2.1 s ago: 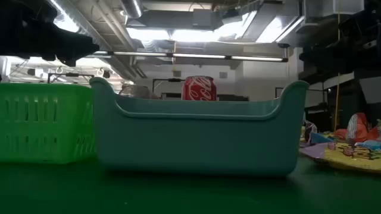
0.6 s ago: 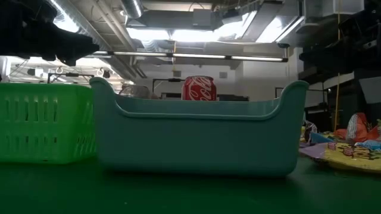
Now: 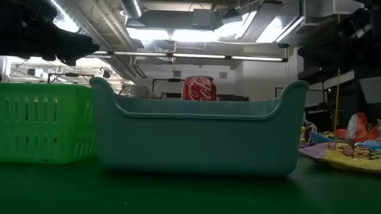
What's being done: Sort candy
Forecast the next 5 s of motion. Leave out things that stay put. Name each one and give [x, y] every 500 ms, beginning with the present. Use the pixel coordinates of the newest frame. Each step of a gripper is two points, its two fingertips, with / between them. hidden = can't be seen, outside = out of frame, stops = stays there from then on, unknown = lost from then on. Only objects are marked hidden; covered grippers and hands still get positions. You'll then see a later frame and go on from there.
yellow candy packet: hidden hidden hidden hidden hidden hidden hidden hidden [232, 85] [199, 66] [172, 69]
robot's right gripper: [299, 48]/[299, 48] [302, 14]/[296, 29] [278, 45]/[286, 50] [272, 97]/[281, 99] [278, 125]/[288, 126] [281, 136]/[290, 137] [282, 136]/[284, 137] [272, 121]/[273, 121] [238, 77]/[239, 77] [202, 61]/[202, 61] [176, 67]/[177, 67]

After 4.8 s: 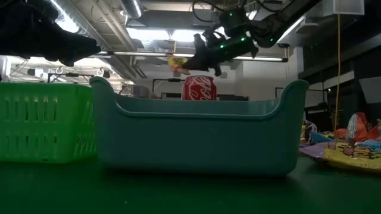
yellow candy packet: [179, 64] [163, 77] [161, 90] hidden hidden hidden hidden hidden hidden hidden hidden
robot's left gripper: [100, 49]/[96, 44] [100, 49]/[96, 44] [100, 49]/[96, 44] [100, 43]/[96, 37] [99, 29]/[95, 21] [105, 31]/[102, 24] [107, 35]/[104, 28] stops
robot's right gripper: [184, 62]/[184, 62] [169, 74]/[169, 74] [167, 73]/[169, 75] [175, 51]/[179, 54] [226, 44]/[229, 45] [250, 72]/[253, 72] [251, 106]/[254, 105] [254, 122]/[256, 121] [252, 133]/[254, 132] [244, 136]/[247, 135] [245, 142]/[245, 141]

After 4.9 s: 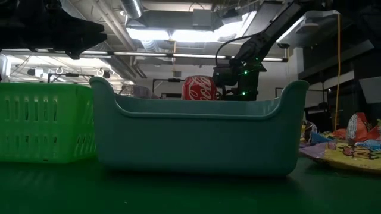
blue wrapped candy: hidden hidden [231, 85] [194, 61] [162, 60] hidden hidden hidden hidden hidden hidden
robot's left gripper: [107, 36]/[104, 29] [107, 36]/[104, 29] [107, 36]/[104, 29] [107, 36]/[104, 29] [107, 36]/[104, 29] [107, 36]/[104, 30] [107, 36]/[104, 30] [107, 33]/[103, 26] [121, 30]/[121, 23] [157, 33]/[159, 26] [166, 37]/[168, 31]
robot's right gripper: [245, 142]/[245, 142] [245, 124]/[245, 124] [244, 93]/[245, 93] [200, 65]/[201, 65] [166, 68]/[167, 69] [159, 71]/[160, 72] [176, 64]/[179, 67] [234, 76]/[234, 79] [283, 90]/[280, 89] [310, 122]/[306, 117] [303, 122]/[300, 117]

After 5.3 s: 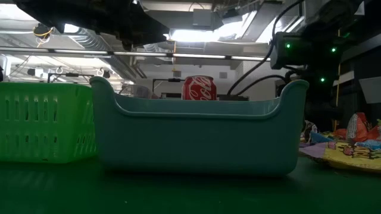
yellow Sour Patch packet: hidden hidden [270, 99] [226, 57] [216, 47] [214, 47] [215, 46] [215, 47] hidden hidden hidden
robot's left gripper: [166, 37]/[169, 31] [166, 37]/[169, 31] [168, 30]/[170, 25] [183, 22]/[186, 21] [209, 32]/[214, 31] [209, 36]/[211, 36] [210, 36]/[210, 36] [210, 36]/[210, 36] [210, 36]/[210, 36] [202, 55]/[203, 55] [173, 74]/[177, 73]
robot's right gripper: [306, 131]/[303, 125] [305, 129]/[305, 128] [279, 93]/[279, 93] [236, 53]/[236, 53] [228, 43]/[228, 43] [226, 41]/[226, 41] [226, 41]/[226, 41] [226, 41]/[226, 42] [226, 40]/[226, 46] [227, 41]/[227, 47] [235, 47]/[234, 52]

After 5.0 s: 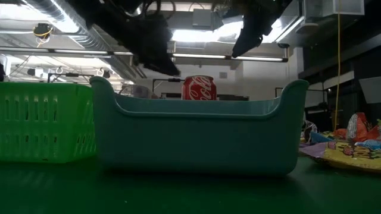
robot's left gripper: [173, 74]/[177, 73] [142, 100]/[140, 102] [141, 105]/[140, 106] [142, 111]/[142, 111] [143, 130]/[142, 131] [142, 131]/[142, 131] [148, 116]/[148, 116] [151, 92]/[151, 92] [142, 89]/[142, 89] [136, 95]/[137, 95] [149, 89]/[151, 89]
robot's right gripper: [235, 47]/[234, 52] [235, 47]/[235, 53] [235, 47]/[235, 52] [235, 47]/[235, 52] [236, 47]/[235, 53] [236, 47]/[235, 53] [236, 47]/[235, 53] [237, 48]/[236, 53] [244, 54]/[243, 59] [257, 78]/[255, 82] [269, 104]/[267, 107]

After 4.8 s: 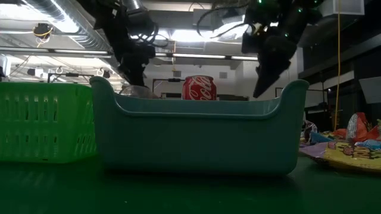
purple candy packet: hidden hidden hidden hidden hidden [229, 76] [211, 57] [204, 41] [202, 35] stops
robot's left gripper: [142, 92]/[144, 92] [155, 85]/[157, 85] [163, 80]/[164, 79] [169, 75]/[170, 75] [180, 64]/[181, 63] [188, 54]/[191, 49] [192, 48]/[196, 42] [192, 47]/[196, 41] [197, 38]/[198, 37] [197, 38]/[197, 38] [193, 40]/[193, 40]
robot's right gripper: [257, 90]/[256, 93] [271, 123]/[269, 124] [276, 138]/[274, 138] [272, 141]/[272, 141] [270, 115]/[270, 116] [245, 81]/[245, 81] [224, 57]/[224, 57] [215, 43]/[215, 43] [213, 38]/[213, 38] [212, 38]/[212, 38] [216, 41]/[219, 40]

